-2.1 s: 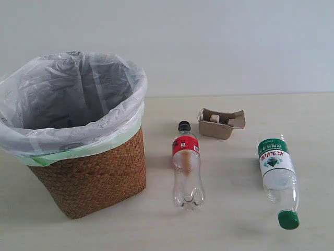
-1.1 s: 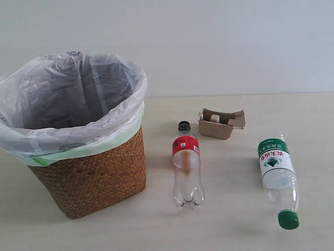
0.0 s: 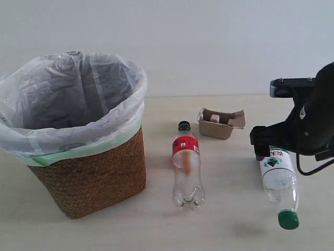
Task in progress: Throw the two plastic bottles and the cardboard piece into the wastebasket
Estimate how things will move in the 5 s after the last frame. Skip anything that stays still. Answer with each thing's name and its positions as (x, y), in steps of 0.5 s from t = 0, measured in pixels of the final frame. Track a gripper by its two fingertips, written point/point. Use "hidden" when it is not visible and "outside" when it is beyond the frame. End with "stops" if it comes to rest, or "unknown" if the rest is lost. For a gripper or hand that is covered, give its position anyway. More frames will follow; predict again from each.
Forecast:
clear water bottle with green cap: (279, 179) (281, 179) (293, 162) (330, 87) (280, 49) (127, 85) (93, 123) stops
clear cola bottle with red label: (187, 167) (187, 167) (187, 167) (187, 167) (187, 167) (187, 167) (187, 167) (187, 167) (187, 167) (197, 166) (217, 113)
robot's right gripper: (259, 157)/(314, 157) (248, 157)/(297, 155) (264, 163)/(291, 159) outside (269, 59)/(302, 56) outside (117, 7)/(160, 33) (199, 91)/(238, 93) (183, 146)/(219, 147) (178, 177)/(208, 176) (204, 125)/(227, 121)

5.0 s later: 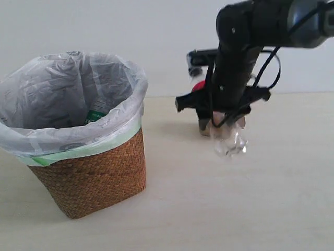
clear cola bottle with red label: (217, 113) (233, 25) (89, 31) (83, 116) (69, 119) stops
brown cardboard piece: (221, 124) (221, 124) (221, 124) (221, 124) (221, 124) (221, 124) (221, 124) (222, 123) (244, 95) (278, 60) hidden
robot's right gripper: (204, 125)/(227, 121) (224, 58)/(251, 53) outside/(109, 19) (128, 40)/(180, 49) (205, 86)/(247, 80) (209, 123)/(233, 102) (214, 138)/(223, 111) (216, 131)/(221, 118) (224, 106)/(232, 97) (276, 49)/(290, 39) (221, 66)/(236, 60)

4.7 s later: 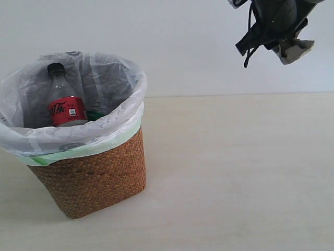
robot's right gripper: (274, 50)/(289, 40) (140, 1)/(161, 4) outside (188, 30)/(188, 30) outside outside outside outside outside outside outside

